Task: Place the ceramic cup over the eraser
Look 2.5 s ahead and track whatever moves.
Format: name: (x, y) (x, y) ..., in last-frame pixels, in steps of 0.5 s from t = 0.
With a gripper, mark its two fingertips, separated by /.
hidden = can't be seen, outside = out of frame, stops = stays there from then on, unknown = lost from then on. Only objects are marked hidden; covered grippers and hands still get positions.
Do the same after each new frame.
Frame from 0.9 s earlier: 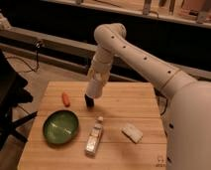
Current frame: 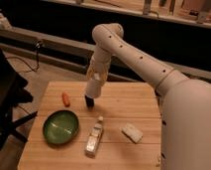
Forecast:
white ceramic cup: (94, 87) (93, 87) (91, 86) (90, 88) (90, 93) (91, 102)
robot's right gripper: (97, 84)/(95, 83) (97, 84)/(95, 83) (94, 84)/(92, 83) (99, 88)/(85, 82) (101, 92)/(80, 83) (97, 89)/(84, 84)

